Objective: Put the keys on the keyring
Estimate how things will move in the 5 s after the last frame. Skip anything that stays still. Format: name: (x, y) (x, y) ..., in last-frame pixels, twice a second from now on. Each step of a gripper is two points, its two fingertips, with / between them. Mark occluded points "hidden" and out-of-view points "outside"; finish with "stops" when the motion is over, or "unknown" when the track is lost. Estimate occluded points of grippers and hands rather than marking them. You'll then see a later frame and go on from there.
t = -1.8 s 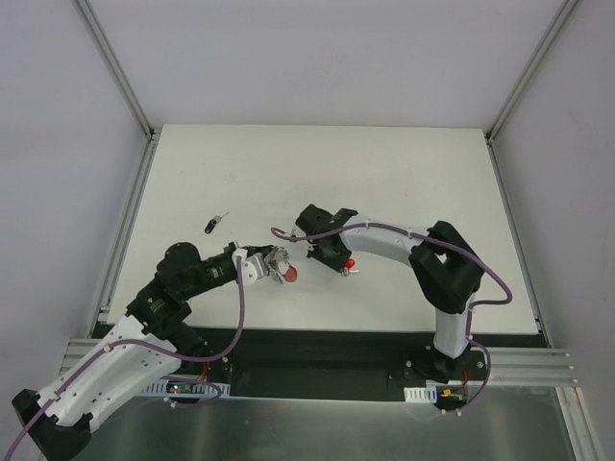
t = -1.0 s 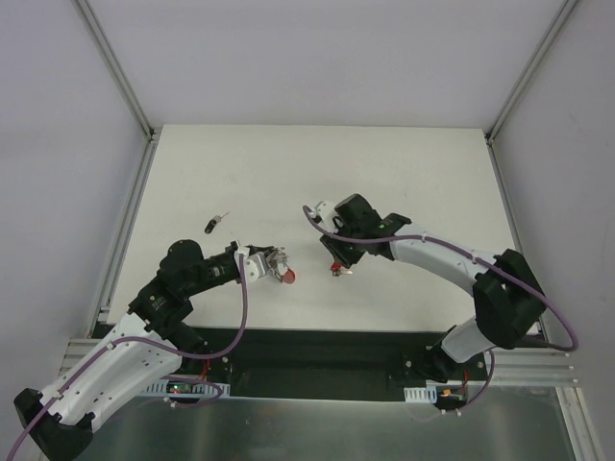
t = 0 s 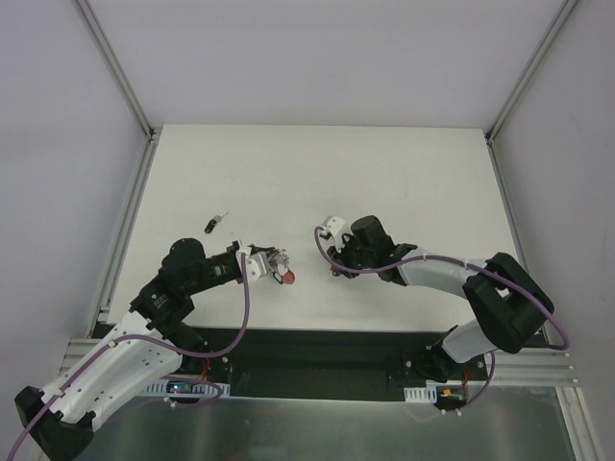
keyring with bunch of tagged keys: (282, 267) (282, 267) (283, 269) (284, 271) (288, 276) (301, 285) stops
key with red tag: (339, 269) hidden hidden hidden (327, 265) (331, 273) (326, 275) (317, 275) stops
robot's left gripper: (274, 248)/(274, 248) (275, 248)/(275, 248) (276, 249)/(276, 249) (277, 250)/(277, 250) (287, 260)/(287, 260) (305, 269)/(305, 269) stops
robot's right gripper: (333, 267)/(336, 262) (332, 271)/(335, 267) (333, 270)/(334, 268) (333, 269)/(333, 269) (334, 261)/(334, 261) (333, 270)/(333, 270) (329, 275)/(329, 275) (319, 271)/(319, 271) stops

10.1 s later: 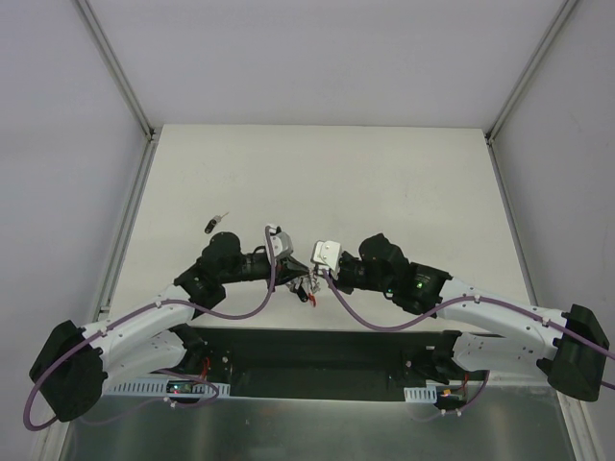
key with red tag: (313, 278) (311, 275) (312, 274) (313, 274) (314, 275) (315, 277) (316, 283) (315, 286) (312, 291) (307, 292) (307, 289)
robot's left gripper: (309, 269)/(309, 269) (306, 269)/(306, 269) (308, 266)/(308, 266) (310, 266)/(310, 266) (312, 262)/(312, 262) (301, 256)/(304, 265) (306, 248)/(312, 261) (314, 257)/(317, 266) (317, 263)/(318, 269) (317, 267)/(317, 267) (307, 260)/(307, 260)

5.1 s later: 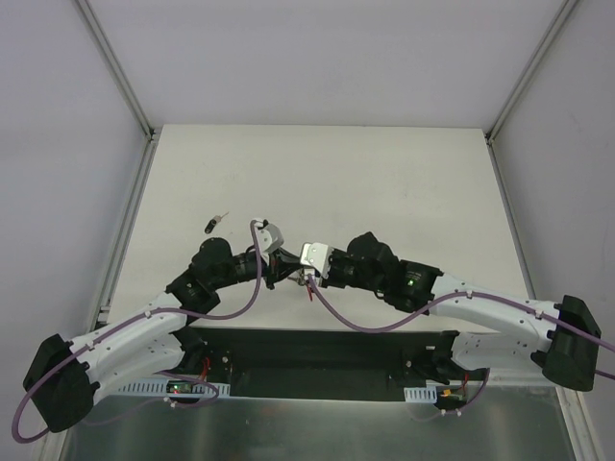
robot's left gripper: (305, 259)/(305, 259) (298, 256)/(298, 256) (308, 237)/(308, 237) (294, 239)/(299, 248) (306, 250)/(311, 261) (313, 252)/(317, 260) (316, 257)/(316, 257) (305, 252)/(305, 252) (309, 249)/(309, 249) (306, 243)/(307, 246) (297, 242)/(304, 252)
robot's right gripper: (311, 264)/(311, 264) (305, 262)/(305, 262) (310, 269)/(310, 269) (323, 259)/(323, 259) (324, 260)/(324, 260) (323, 258)/(323, 258) (322, 258)/(322, 258) (312, 258)/(312, 258) (307, 265)/(307, 265) (318, 250)/(318, 250) (319, 254)/(319, 254)

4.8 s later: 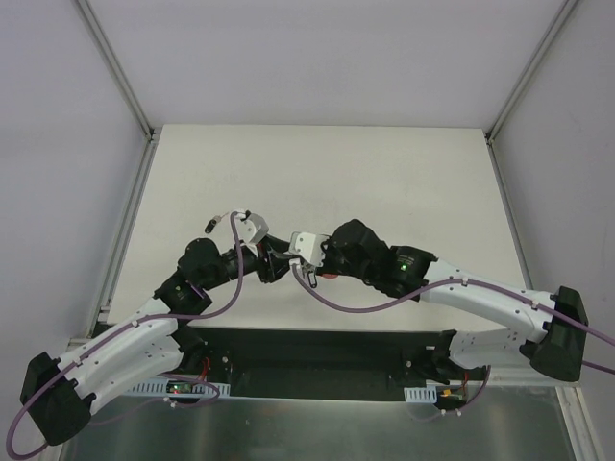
keyring with bunch of tagged keys: (312, 271) (311, 277) (309, 283) (308, 283) (308, 283) (306, 279) (304, 273) (303, 273) (304, 287) (306, 290) (308, 292)
key with red tag: hidden hidden hidden hidden hidden hidden hidden (306, 277) (308, 286) (309, 290) (310, 294)
robot's left gripper: (294, 245)/(301, 254) (304, 242)/(311, 252) (309, 251)/(314, 259) (312, 259)/(316, 265) (315, 260)/(315, 260) (310, 256)/(310, 256) (305, 240)/(305, 240) (299, 255)/(299, 255) (303, 267)/(303, 267) (307, 272)/(307, 272) (308, 273)/(308, 273)
robot's right gripper: (321, 249)/(321, 249) (321, 259)/(321, 259) (320, 261)/(320, 261) (321, 261)/(321, 261) (321, 262)/(321, 262) (318, 262)/(318, 262) (325, 281)/(325, 281) (334, 253)/(339, 244) (318, 270)/(323, 258) (311, 276)/(313, 264) (311, 279)/(311, 271)

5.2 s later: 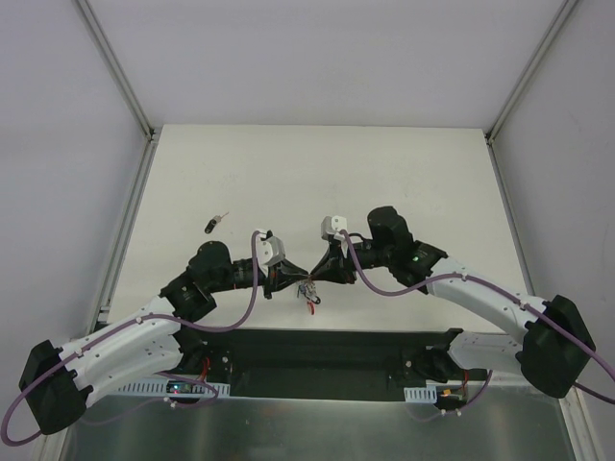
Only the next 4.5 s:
key with red tag: (310, 296) (314, 286) (317, 278) (319, 277) (321, 280) (320, 282) (313, 282) stops
robot's left gripper: (308, 273)/(308, 273) (307, 272)/(307, 272) (300, 265)/(302, 271) (304, 262)/(307, 273) (316, 271)/(316, 276) (318, 273)/(318, 273) (311, 266)/(311, 266) (304, 272)/(304, 272) stops
robot's right gripper: (311, 277)/(311, 275) (309, 276)/(309, 276) (320, 269)/(320, 269) (322, 271)/(322, 271) (322, 273)/(322, 273) (322, 273)/(322, 273) (321, 264)/(321, 264) (322, 267)/(322, 267) (314, 277)/(315, 268) (311, 276)/(311, 270)

